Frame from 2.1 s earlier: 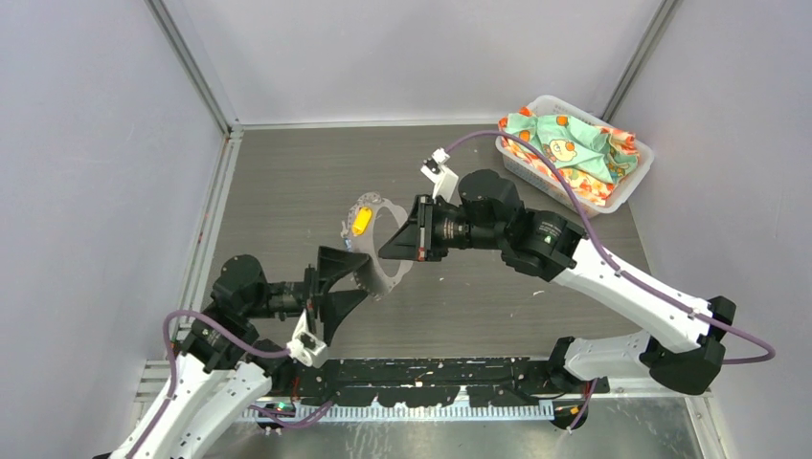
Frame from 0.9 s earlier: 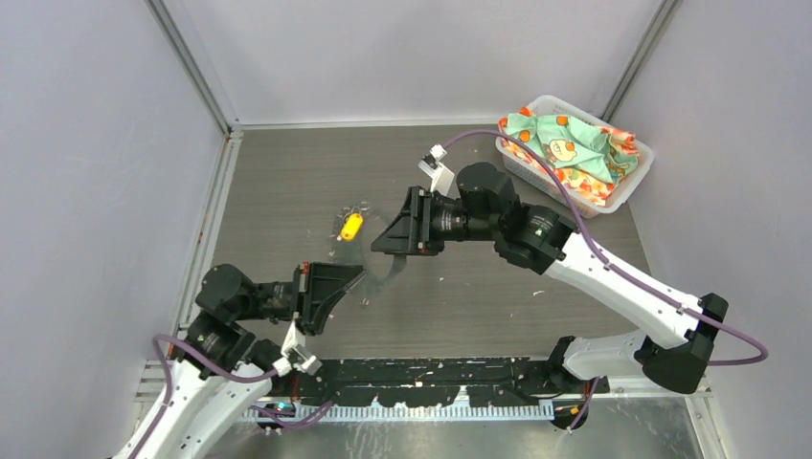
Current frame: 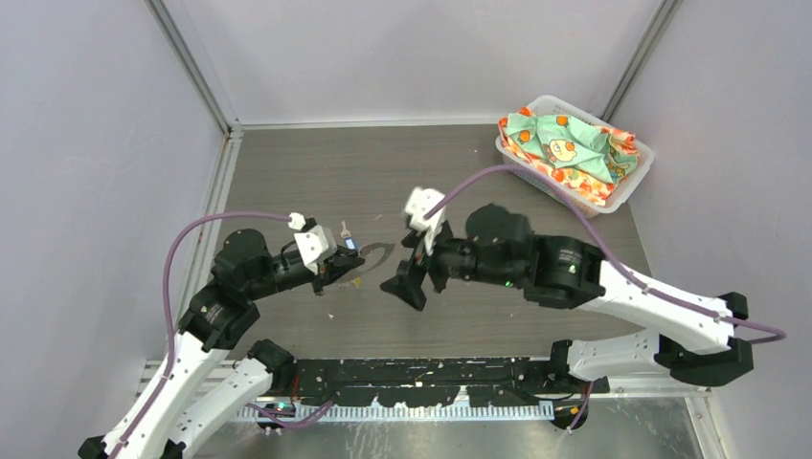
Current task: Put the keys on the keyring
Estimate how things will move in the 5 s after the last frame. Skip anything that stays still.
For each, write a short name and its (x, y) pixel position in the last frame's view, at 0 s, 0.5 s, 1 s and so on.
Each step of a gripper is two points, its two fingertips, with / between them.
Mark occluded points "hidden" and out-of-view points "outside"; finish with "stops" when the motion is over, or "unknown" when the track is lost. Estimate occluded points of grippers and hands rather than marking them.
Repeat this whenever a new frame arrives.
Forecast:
large flat metal keyring: (362, 262) (362, 279) (360, 289) hidden (363, 297) (363, 299) (366, 305) (375, 317) (377, 331) (380, 338) (380, 339)
key with yellow tag: (355, 282) hidden hidden hidden (355, 332) (362, 327) (372, 318) hidden hidden (380, 368) (373, 377)
robot's left gripper: (364, 255)/(365, 258) (371, 270)/(371, 273) (372, 274)/(372, 277) (372, 276)/(372, 279) (372, 278)/(373, 280) (370, 286)/(370, 288) (370, 288)/(370, 301) (375, 275)/(373, 298) (374, 282)/(372, 297) (374, 290)/(372, 298) (369, 298)/(365, 313)
robot's right gripper: (383, 284)/(401, 243) (371, 296)/(380, 252) (363, 273)/(367, 256) (366, 266)/(368, 259) (368, 269)/(370, 264) (375, 274)/(375, 272) (381, 276)/(381, 276) (382, 288)/(382, 288) (382, 298)/(382, 298) (380, 304)/(380, 304) (382, 306)/(382, 306)

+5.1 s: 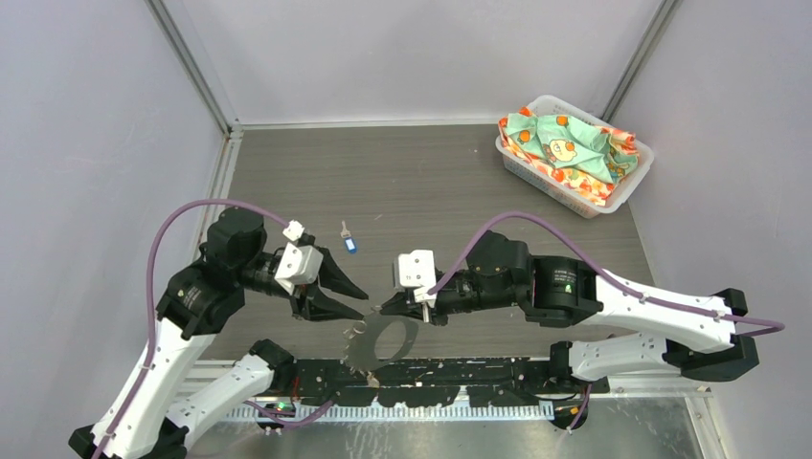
large flat metal keyring: (381, 340) (376, 339) (376, 318) (375, 317) (369, 331) (370, 330) (379, 329) (375, 328) (375, 321) (377, 327) (373, 327)
key with yellow tag: (372, 379) (372, 377) (378, 328) (384, 343) (368, 372) (356, 354) (374, 348) (378, 352) hidden (377, 366) (373, 356)
robot's right gripper: (381, 307)/(381, 307) (374, 306)/(374, 306) (382, 318)/(381, 288) (397, 312)/(399, 276) (377, 314)/(378, 291) (370, 309)/(370, 303) (372, 308)/(372, 308) stops

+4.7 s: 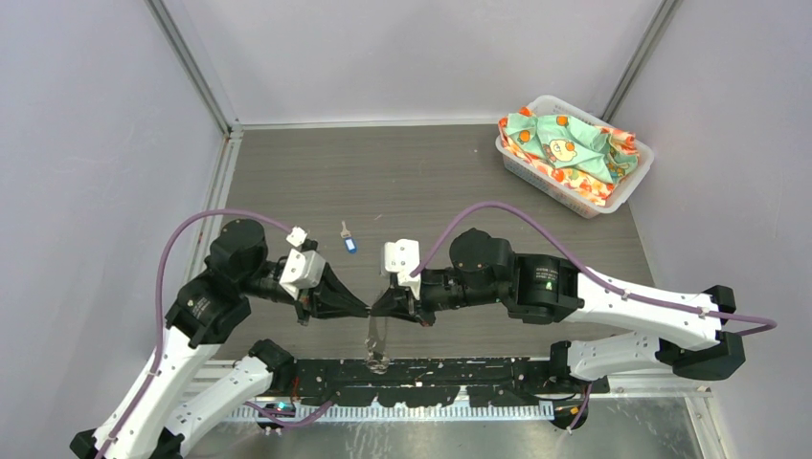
large flat metal keyring: (377, 335) (371, 320) (366, 317) (370, 319) (369, 320) (365, 320) (361, 320) (360, 319) (360, 318) stops
key with yellow tag: (377, 366) (371, 348) (367, 348) (374, 354) (374, 353) (371, 350) (369, 347) stops
key with blue tag: (348, 238) (348, 238) (348, 238) (348, 238) (348, 238) (348, 238) (348, 238) (348, 238) (347, 239) (345, 240) (375, 234)
robot's left gripper: (370, 310)/(370, 311) (368, 306)/(368, 307) (360, 307)/(360, 308) (360, 308)/(360, 309) (362, 272)/(363, 273) (355, 290)/(355, 291) (354, 299)/(355, 300) (354, 304)/(354, 305) (354, 304)/(354, 305) (354, 304)/(354, 305) (357, 296)/(357, 297)
robot's right gripper: (371, 310)/(371, 310) (383, 316)/(385, 285) (410, 297)/(418, 264) (405, 285)/(417, 253) (414, 229)/(436, 211) (360, 223)/(377, 215) (338, 240)/(354, 233) (346, 238)/(358, 234) (346, 238)/(355, 235) (348, 237)/(348, 237) (376, 227)/(376, 227)

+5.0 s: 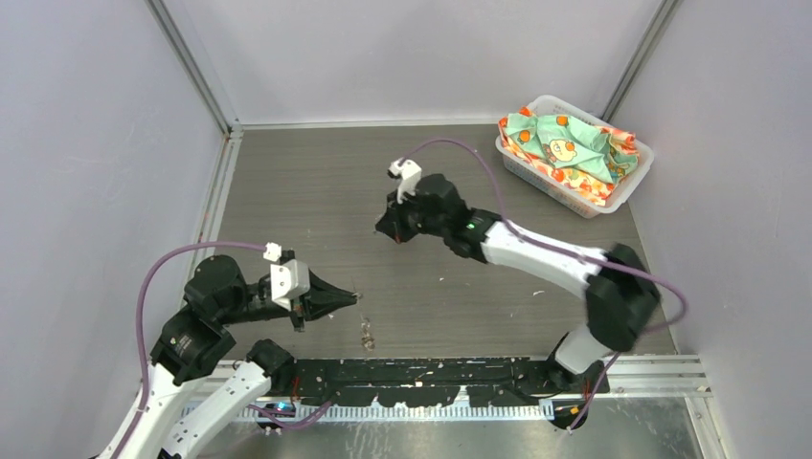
large flat metal keyring: (363, 312) (368, 304) (371, 300) (369, 299) (368, 299) (368, 299) (368, 299) (367, 298) (370, 303) (375, 304) (380, 299)
key with yellow tag: (368, 342) (374, 330) (376, 324) (374, 324) (374, 323) (373, 322) (373, 323) (371, 326) (375, 337) (380, 336) (382, 324)
key with blue tag: (377, 233) (393, 286) (378, 296) (373, 296) (370, 294) (367, 292) (369, 292) (371, 292) (374, 297) (378, 296) (383, 297)
robot's left gripper: (357, 295)/(357, 296) (362, 286)/(363, 287) (364, 282)/(364, 283) (362, 282)/(363, 283) (362, 282)/(362, 283) (360, 282)/(361, 283) (360, 282)/(360, 283) (361, 282)/(361, 283) (364, 283)/(364, 284) (370, 285)/(370, 286) (376, 282)/(376, 283)
robot's right gripper: (378, 228)/(378, 228) (393, 272)/(393, 272) (376, 290)/(376, 290) (370, 284)/(370, 284) (366, 281)/(366, 281) (366, 280)/(366, 280) (369, 279)/(369, 279) (373, 279)/(373, 279) (371, 280)/(374, 275) (392, 283)/(398, 258) (382, 288)/(385, 266)

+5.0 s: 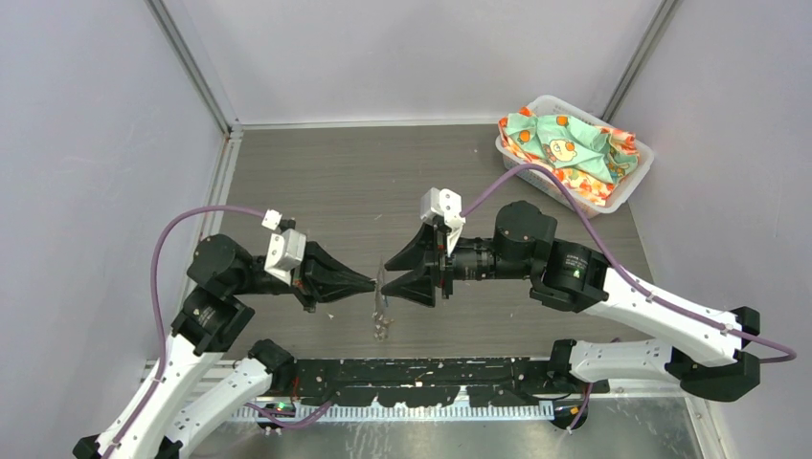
large flat metal keyring: (381, 299) (379, 298) (379, 306) (380, 307) (382, 314) (386, 317) (392, 309) (397, 301) (389, 296) (386, 296) (384, 303)
key with yellow tag: (382, 323) (377, 327) (384, 340) (386, 332) (391, 341) (391, 338) (397, 336) (400, 332) (390, 324) (386, 323) (381, 327)
key with blue tag: (383, 297) (384, 300) (382, 302) (382, 303) (384, 306) (382, 305) (392, 297) (399, 288) (395, 286) (392, 289) (391, 294)
robot's right gripper: (382, 288)/(384, 267) (379, 290)/(379, 277) (376, 285)/(376, 285) (378, 287)/(378, 287) (378, 291)/(378, 291) (377, 292)/(377, 292) (398, 287)/(403, 266) (387, 277)/(391, 259) (389, 270)/(389, 270) (383, 273)/(383, 273) (383, 282)/(383, 282)

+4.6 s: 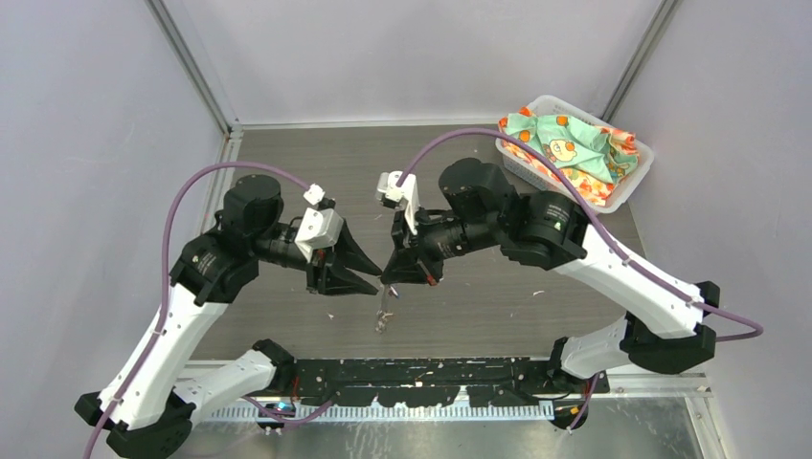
large flat metal keyring: (384, 299) (384, 305) (388, 298) (396, 282) (399, 285) (395, 287) stops
key with yellow tag: (382, 323) (381, 329) (388, 323) (399, 308) (401, 313) (393, 320) (395, 323) (396, 316) stops
key with blue tag: (392, 290) (391, 296) (395, 290) (403, 275) (404, 274) (402, 271) (401, 271) (402, 270) (401, 270) (400, 269) (402, 262)
robot's left gripper: (382, 275)/(378, 290) (381, 283)/(379, 292) (380, 287)/(380, 288) (391, 267)/(391, 268) (392, 261)/(392, 262) stops
robot's right gripper: (383, 277)/(383, 277) (382, 283)/(382, 283) (380, 286)/(381, 283) (405, 268)/(408, 252) (401, 267)/(405, 252) (405, 263)/(406, 260) (404, 264)/(404, 264) (404, 271)/(404, 271) (403, 284)/(412, 251) (399, 276)/(405, 256) (400, 266)/(401, 264)

